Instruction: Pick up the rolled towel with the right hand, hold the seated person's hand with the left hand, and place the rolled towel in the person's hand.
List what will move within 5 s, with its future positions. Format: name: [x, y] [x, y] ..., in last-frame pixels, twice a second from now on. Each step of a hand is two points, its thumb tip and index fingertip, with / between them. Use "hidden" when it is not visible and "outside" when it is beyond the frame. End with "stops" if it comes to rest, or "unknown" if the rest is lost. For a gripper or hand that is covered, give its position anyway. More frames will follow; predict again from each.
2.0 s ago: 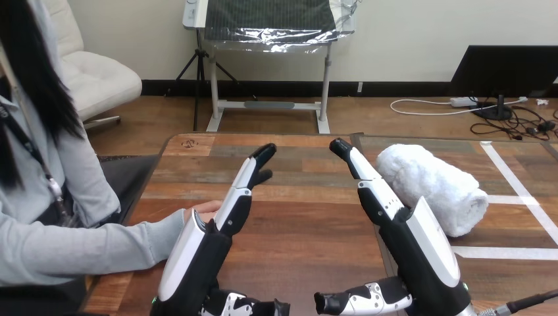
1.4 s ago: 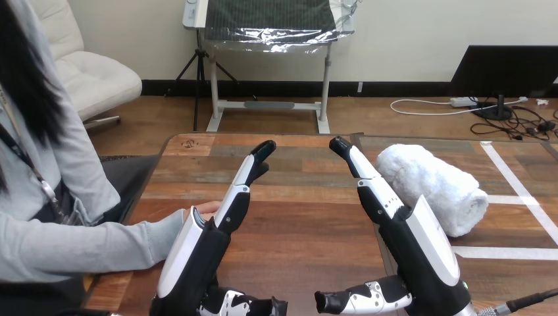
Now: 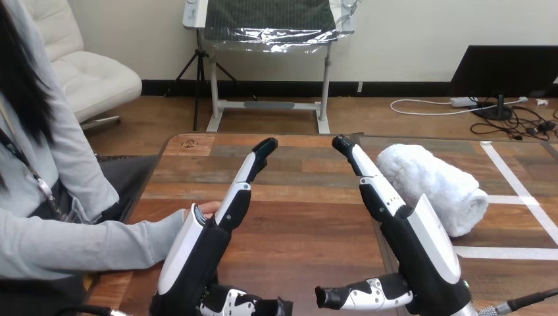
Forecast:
right robot hand: [316, 297]/[335, 138] [317, 278]/[342, 134] [348, 225]/[393, 99] [375, 176]/[435, 66] [382, 149]/[441, 48] [389, 122]/[448, 30] [395, 119]/[452, 39] [399, 132]/[453, 67] [404, 144]/[454, 95] [406, 166]/[458, 126] [409, 185]/[458, 147]

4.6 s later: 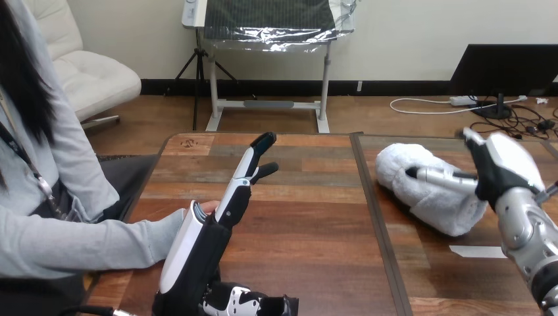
white rolled towel: [432, 189] [431, 188] [431, 188] [431, 188] [432, 187] [434, 188] [426, 185] [419, 183] stops
left robot hand: [297, 306]/[275, 134] [299, 310]/[275, 134] [300, 313]/[275, 133] [302, 315]/[276, 132] [289, 315]/[279, 136] [285, 315]/[281, 137] stops
right robot hand: [406, 171]/[459, 133] [409, 189]/[458, 150] [412, 207]/[457, 168] [415, 224]/[457, 186] [423, 232]/[459, 190] [430, 238]/[459, 197] [434, 240]/[455, 209] [435, 240]/[450, 213] stops

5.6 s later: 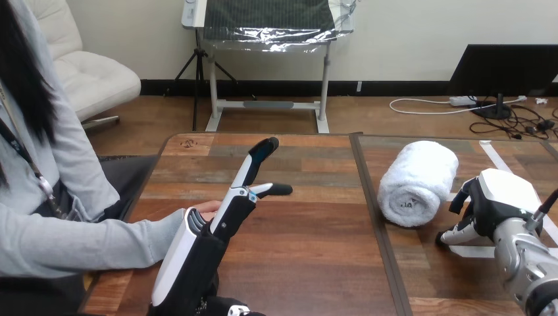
white rolled towel: [419, 183] [419, 183] [414, 181] [410, 180] [407, 178] [410, 180] [414, 181] stops
left robot hand: [283, 315]/[276, 140] [282, 315]/[272, 137] [283, 315]/[272, 137] [284, 315]/[272, 138] [285, 315]/[273, 138] [286, 315]/[275, 140] [288, 315]/[279, 141] [291, 315]/[286, 144] stops
right robot hand: [437, 238]/[452, 210] [438, 238]/[456, 209] [424, 220]/[451, 195] [410, 201]/[446, 181] [398, 182]/[443, 165] [398, 165]/[446, 146] [398, 149]/[450, 129] [402, 140]/[455, 124] [403, 133]/[458, 120] [400, 136]/[457, 121] [392, 141]/[453, 122]

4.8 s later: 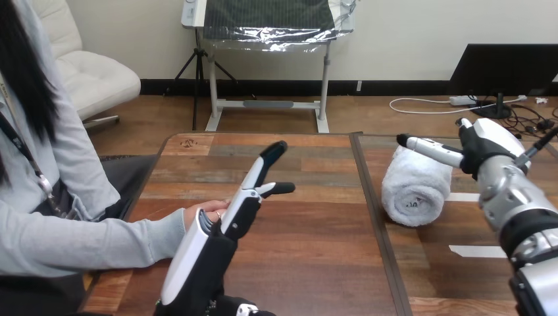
left robot hand: [291, 315]/[285, 143] [295, 315]/[289, 147] [293, 315]/[288, 147] [292, 315]/[286, 147] [289, 315]/[285, 149] [284, 315]/[282, 152] [277, 315]/[276, 153] [274, 315]/[274, 156] [272, 315]/[272, 162] [270, 315]/[268, 162] [267, 315]/[263, 162]
right robot hand: [398, 139]/[457, 122] [385, 143]/[448, 122] [366, 137]/[430, 110] [348, 130]/[412, 99] [339, 128]/[403, 96] [340, 133]/[402, 98] [342, 144]/[403, 108] [344, 159]/[403, 123] [348, 170]/[403, 134] [350, 178]/[398, 143] [352, 186]/[394, 151]

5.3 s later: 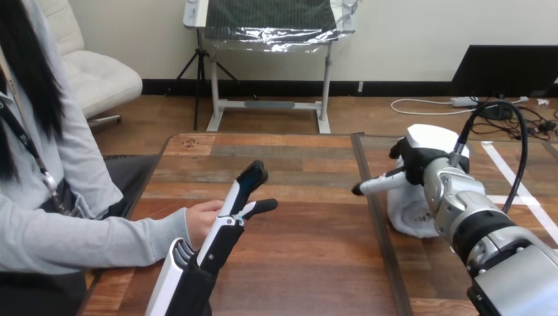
white rolled towel: [420, 192] [420, 196] [421, 204] [422, 206] [421, 206] [419, 206] [419, 205] [421, 204] [427, 204] stops
right robot hand: [353, 190]/[391, 156] [370, 208]/[389, 167] [376, 211]/[382, 176] [369, 212]/[376, 182] [364, 213]/[371, 183] [359, 212]/[366, 182] [354, 209]/[361, 175] [350, 198]/[364, 162] [361, 175]/[377, 133] [371, 154]/[388, 107] [378, 142]/[397, 93]

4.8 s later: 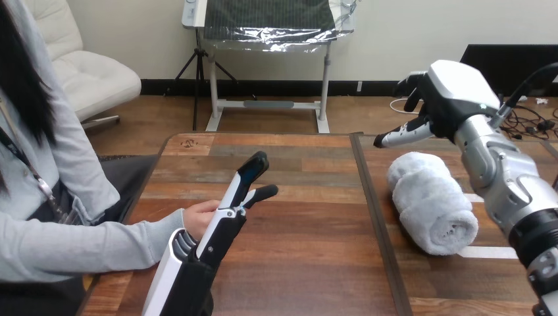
left robot hand: [265, 315]/[264, 154] [266, 315]/[266, 151] [266, 315]/[265, 150] [265, 315]/[265, 150] [267, 315]/[267, 151] [269, 315]/[270, 152] [271, 315]/[272, 150] [273, 315]/[274, 152] [275, 315]/[276, 155] stops
right robot hand: [376, 142]/[394, 93] [381, 141]/[401, 93] [386, 143]/[409, 97] [407, 157]/[444, 117] [413, 156]/[463, 127] [414, 153]/[475, 135] [400, 146]/[461, 137] [396, 147]/[457, 142] [394, 151]/[455, 150] [378, 163]/[439, 158] [371, 171]/[432, 161]

